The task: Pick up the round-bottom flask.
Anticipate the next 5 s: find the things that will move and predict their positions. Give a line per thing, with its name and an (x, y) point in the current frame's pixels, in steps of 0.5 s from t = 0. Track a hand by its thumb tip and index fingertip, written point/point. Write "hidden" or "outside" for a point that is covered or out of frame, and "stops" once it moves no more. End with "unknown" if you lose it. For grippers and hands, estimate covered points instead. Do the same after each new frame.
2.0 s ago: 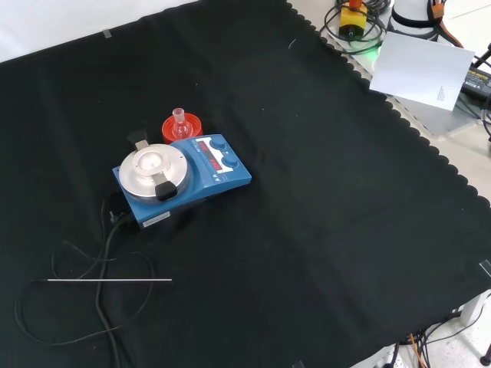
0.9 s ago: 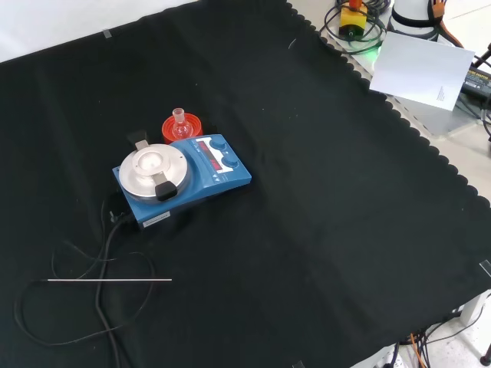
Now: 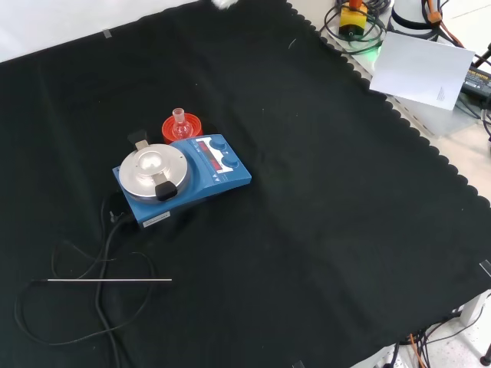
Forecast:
white five-fingered robot hand: outside (192, 45)/(156, 28) (186, 68)/(150, 51) (198, 87)/(163, 72) (204, 101)/(171, 87) (207, 111)/(175, 98) (205, 117)/(173, 103) (199, 120)/(169, 105) (197, 122)/(169, 108) (198, 123)/(170, 111) (194, 122)/(169, 112)

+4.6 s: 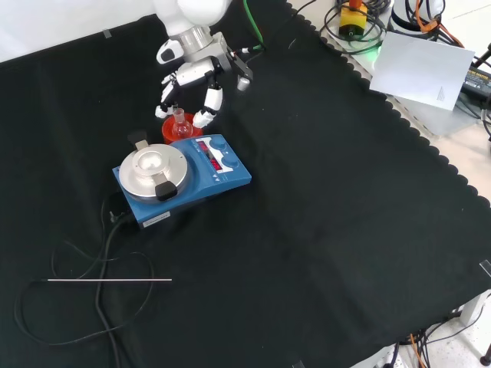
white five-fingered robot hand: (198, 123)/(170, 111) (193, 122)/(168, 112) (188, 120)/(166, 113) (192, 123)/(173, 117) (194, 121)/(180, 115) (190, 113)/(182, 109) (187, 113)/(168, 106) (180, 110)/(156, 102) (181, 107)/(160, 99) (186, 103)/(165, 95) (192, 107)/(171, 100)

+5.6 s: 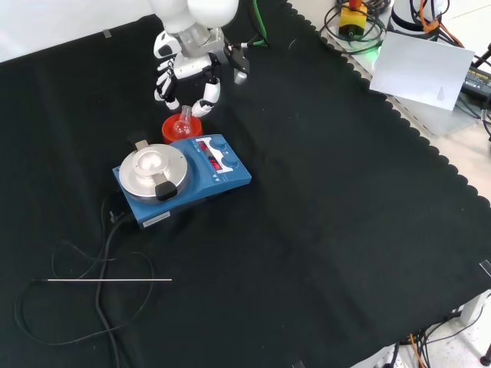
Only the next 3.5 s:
glass round-bottom flask: (183, 124) (184, 125) (183, 126) (182, 124) (181, 114) (182, 106) (184, 102) (184, 100)
white five-fingered robot hand: (196, 113)/(175, 107) (199, 116)/(183, 110) (199, 118)/(184, 112) (198, 118)/(183, 110) (194, 108)/(179, 100) (193, 99)/(177, 91) (195, 95)/(178, 87) (196, 93)/(177, 85)

